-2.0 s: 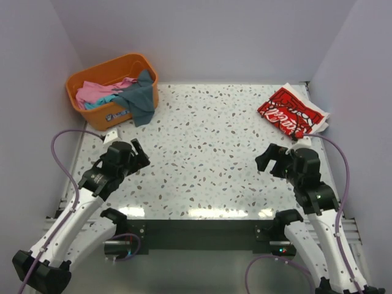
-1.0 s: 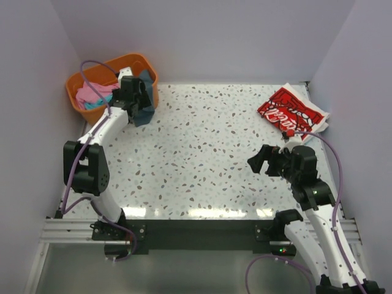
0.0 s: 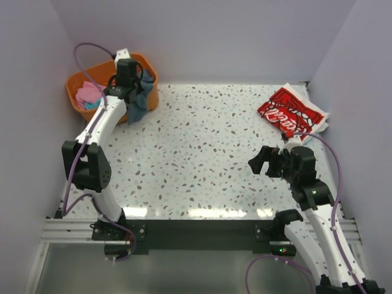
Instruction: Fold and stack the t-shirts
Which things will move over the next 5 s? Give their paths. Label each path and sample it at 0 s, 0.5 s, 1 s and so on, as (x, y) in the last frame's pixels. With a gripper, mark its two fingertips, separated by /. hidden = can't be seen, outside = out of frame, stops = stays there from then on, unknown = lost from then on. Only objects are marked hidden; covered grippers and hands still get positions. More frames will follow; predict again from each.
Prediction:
slate blue t-shirt: (135, 96) (124, 51) (176, 114) (224, 148) (225, 150) (225, 150) (225, 150) (226, 151) (201, 129) (192, 123) (198, 159)
robot's left gripper: (134, 86)/(134, 86) outside (181, 10)/(182, 11) (198, 93)/(219, 90) (154, 146)/(174, 142) (173, 144)/(185, 140) (187, 142)/(187, 142) (180, 132)/(180, 132) (153, 87)/(153, 87) (81, 68)/(81, 68) (131, 72)/(131, 72)
robot's right gripper: (249, 161)/(268, 162) (249, 163)/(268, 164) (252, 161)/(271, 163) (265, 158)/(286, 164) (245, 154)/(263, 159) (218, 143)/(237, 145) (215, 143)/(231, 143) (232, 135)/(233, 135) (254, 107)/(255, 107) (276, 103)/(276, 103) (252, 97)/(252, 97)

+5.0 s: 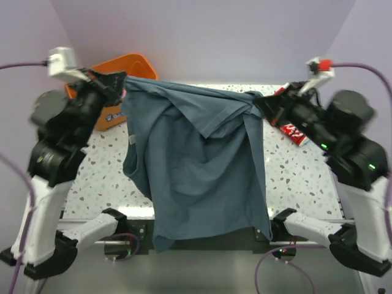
slate blue t-shirt: (197, 159) (211, 161) (211, 161) (212, 160) (214, 145) (213, 143) (214, 143) (214, 143) (218, 143) (223, 144) (224, 142)
robot's left gripper: (125, 71)/(125, 71) (155, 112)/(174, 108) (154, 146)/(175, 144) (145, 168)/(165, 164) (151, 141)/(169, 137) (144, 127)/(164, 122) (145, 173)/(163, 167) (169, 178)/(169, 178) (191, 166)/(192, 166) (205, 140)/(205, 141) (175, 162)/(175, 162)
robot's right gripper: (254, 97)/(254, 97) (238, 119)/(257, 123) (227, 146)/(247, 147) (237, 161)/(257, 164) (242, 147)/(261, 149) (238, 140)/(257, 142) (245, 157)/(264, 161) (247, 163)/(266, 167) (247, 164)/(267, 168) (248, 165)/(267, 169) (261, 167)/(281, 177)

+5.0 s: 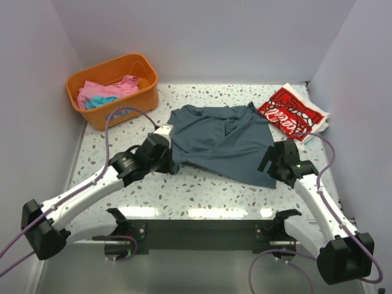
slate blue t-shirt: (224, 142) (219, 147) (217, 147) (214, 148) (214, 148) (216, 147) (216, 147) (216, 147) (216, 147) (212, 148) (212, 149)
robot's left gripper: (173, 164)/(173, 164) (176, 176)/(179, 178) (162, 171)/(184, 173) (136, 186)/(157, 179) (134, 187)/(155, 179) (147, 186)/(168, 182) (173, 188)/(193, 189) (184, 190)/(194, 192) (183, 189)/(183, 189) (144, 185)/(144, 185) (138, 186)/(138, 186)
robot's right gripper: (262, 169)/(282, 179) (261, 178)/(280, 188) (258, 177)/(278, 186) (191, 185)/(208, 178) (180, 186)/(181, 185) (204, 160)/(204, 160) (202, 165)/(216, 167) (236, 157)/(256, 164) (248, 171)/(269, 180) (256, 182)/(274, 195) (257, 187)/(271, 197)

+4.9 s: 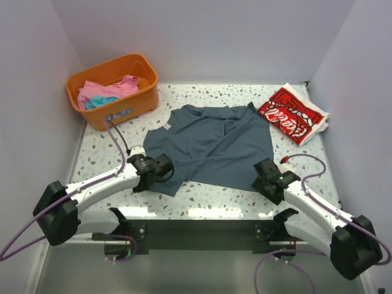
slate blue t-shirt: (212, 149) (212, 149) (207, 141) (199, 131) (185, 154) (201, 139) (203, 87) (209, 129) (206, 153) (206, 151) (207, 145)
robot's left gripper: (138, 186)/(138, 186) (138, 185)/(138, 185) (145, 156)/(145, 156) (93, 87)/(94, 87) (75, 67)/(75, 67) (147, 55)/(147, 55) (107, 38)/(107, 38) (125, 162)/(125, 162) (131, 183)/(131, 183) (141, 157)/(141, 157) (150, 134)/(150, 134)
robot's right gripper: (257, 188)/(271, 198) (260, 179)/(264, 183) (267, 161)/(267, 161) (304, 119)/(304, 119) (317, 120)/(317, 120) (275, 88)/(275, 88) (292, 53)/(292, 53) (261, 175)/(261, 175) (261, 196)/(261, 196) (264, 190)/(264, 190) (266, 173)/(266, 173)

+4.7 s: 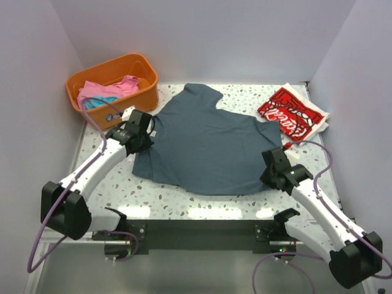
robot's left gripper: (146, 146)/(146, 146) (155, 128)/(155, 128) (158, 121)/(161, 120) (151, 130)/(171, 126) (157, 154)/(177, 150) (161, 156)/(179, 152) (169, 147)/(170, 147) (179, 135)/(179, 135) (190, 135)/(191, 135) (185, 130)/(203, 135) (154, 134)/(175, 132)
robot's right gripper: (265, 180)/(265, 180) (268, 168)/(268, 168) (266, 162)/(269, 164) (257, 147)/(274, 159) (242, 161)/(260, 169) (253, 151)/(271, 160) (256, 157)/(275, 166) (257, 156)/(276, 166) (257, 157)/(276, 166) (257, 158)/(277, 167) (240, 161)/(260, 166)

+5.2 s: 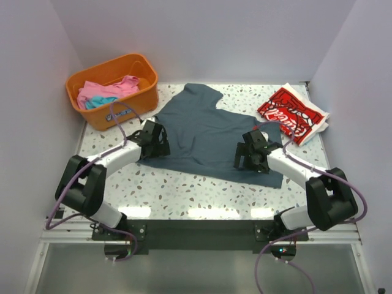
slate blue t-shirt: (209, 140) (205, 144) (203, 149) (203, 149) (199, 153) (195, 158) (197, 165) stops
robot's left gripper: (146, 155)/(166, 152) (138, 178)/(156, 169) (130, 194)/(150, 183) (153, 158)/(172, 151) (147, 171)/(165, 163) (141, 189)/(157, 175) (142, 195)/(160, 183) (156, 135)/(177, 127) (171, 111)/(189, 108) (168, 109)/(185, 106) (167, 108)/(178, 105)
robot's right gripper: (237, 167)/(257, 171) (236, 170)/(256, 173) (235, 179)/(255, 181) (240, 168)/(260, 172) (231, 172)/(250, 174) (227, 178)/(247, 179) (231, 183)/(251, 186) (242, 148)/(263, 155) (245, 148)/(266, 154) stops

